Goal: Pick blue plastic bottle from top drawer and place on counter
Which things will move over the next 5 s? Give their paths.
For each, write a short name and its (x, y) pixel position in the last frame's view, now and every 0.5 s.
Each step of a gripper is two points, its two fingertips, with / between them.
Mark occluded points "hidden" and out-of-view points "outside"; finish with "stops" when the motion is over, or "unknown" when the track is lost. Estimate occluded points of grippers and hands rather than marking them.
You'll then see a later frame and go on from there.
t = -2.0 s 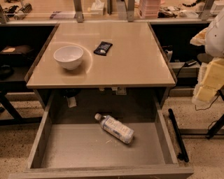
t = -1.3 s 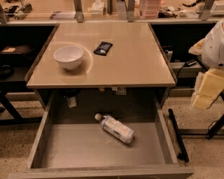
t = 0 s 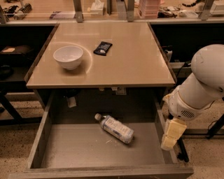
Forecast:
clear plastic bottle with blue label: (116, 129) (116, 129) (116, 129) (116, 129) (116, 129) (116, 129) (116, 129) (116, 129) (116, 129) (115, 130) (111, 132)
robot gripper with yellow fingers: (166, 149)/(163, 99) (156, 148)/(158, 103) (141, 145)/(148, 105) (128, 143)/(138, 106) (122, 145)/(132, 108) (115, 152)/(125, 114) (110, 157)/(121, 119) (108, 155)/(122, 117) (106, 152)/(122, 116) (108, 146)/(119, 120) (109, 140)/(115, 124)

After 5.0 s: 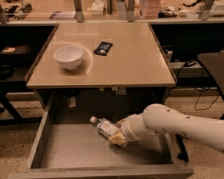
clear plastic bottle with blue label: (111, 132) (110, 131) (109, 126) (124, 113) (139, 99) (145, 83) (138, 62) (127, 45) (118, 34) (120, 32) (123, 36)
robot gripper with yellow fingers: (109, 140)/(115, 124) (109, 139)/(114, 123) (109, 135)/(114, 118) (125, 125)/(128, 105) (141, 113)/(145, 91) (148, 98)/(152, 75) (141, 75)/(145, 55) (129, 57)/(134, 37) (120, 44)/(124, 26) (121, 40)/(126, 24) (123, 43)/(128, 28)

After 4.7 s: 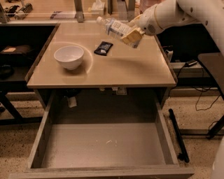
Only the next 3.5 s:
clear plastic bottle with blue label: (121, 32) (124, 38) (125, 45) (126, 51) (129, 53) (131, 55) stops
robot gripper with yellow fingers: (121, 40)/(127, 25) (124, 45)/(129, 30) (125, 51)/(130, 37) (126, 57)/(131, 43) (129, 59)/(134, 45) (131, 60)/(136, 47) (130, 61)/(136, 47) (130, 62)/(136, 47)

